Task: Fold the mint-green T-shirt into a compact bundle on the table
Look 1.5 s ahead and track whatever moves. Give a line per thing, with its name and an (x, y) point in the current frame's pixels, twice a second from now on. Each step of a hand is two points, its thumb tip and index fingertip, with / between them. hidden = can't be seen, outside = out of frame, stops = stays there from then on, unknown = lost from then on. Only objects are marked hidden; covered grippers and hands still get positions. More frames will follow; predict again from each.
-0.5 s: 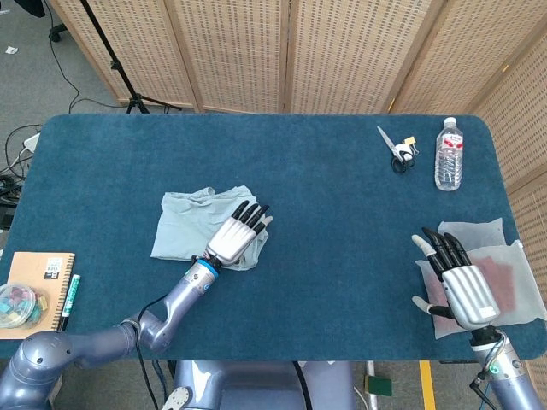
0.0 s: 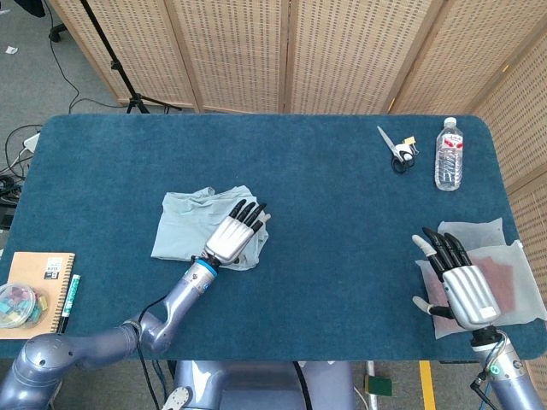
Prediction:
left robot hand: (242, 259)/(271, 216) (224, 248)/(247, 201) (188, 244)/(201, 193) (150, 248)/(153, 194)

